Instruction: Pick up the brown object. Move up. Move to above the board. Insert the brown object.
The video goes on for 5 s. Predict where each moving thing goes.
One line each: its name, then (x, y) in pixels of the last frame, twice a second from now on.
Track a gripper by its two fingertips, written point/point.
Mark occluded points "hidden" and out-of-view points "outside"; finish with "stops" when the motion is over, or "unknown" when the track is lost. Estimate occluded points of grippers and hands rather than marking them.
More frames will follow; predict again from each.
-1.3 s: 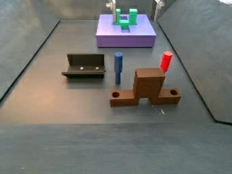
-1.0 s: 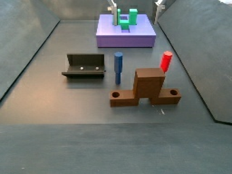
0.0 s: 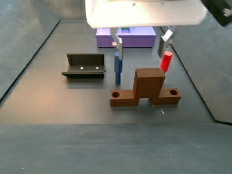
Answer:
brown T-shaped block with two holes: (146, 88) (146, 88) (146, 88) (148, 88) (149, 88) (152, 87) (156, 87) (164, 64) (174, 32) hidden hidden
gripper: (122, 58)/(159, 56) (129, 66)/(167, 64) (131, 78)/(166, 77) (131, 85)/(166, 83) (141, 83)/(157, 83) (143, 81)/(159, 81) (147, 83)/(163, 82) (152, 67)/(169, 66) (166, 8)/(190, 7) outside outside

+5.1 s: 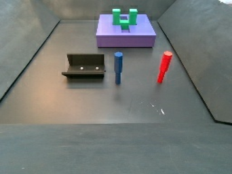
brown T-shaped block with two holes: hidden hidden hidden hidden hidden (138, 0) (129, 2) (127, 7) (125, 12) (124, 16) (124, 17)
gripper: outside outside outside outside outside outside outside outside outside (124, 5)/(123, 7) (124, 5)/(123, 8)

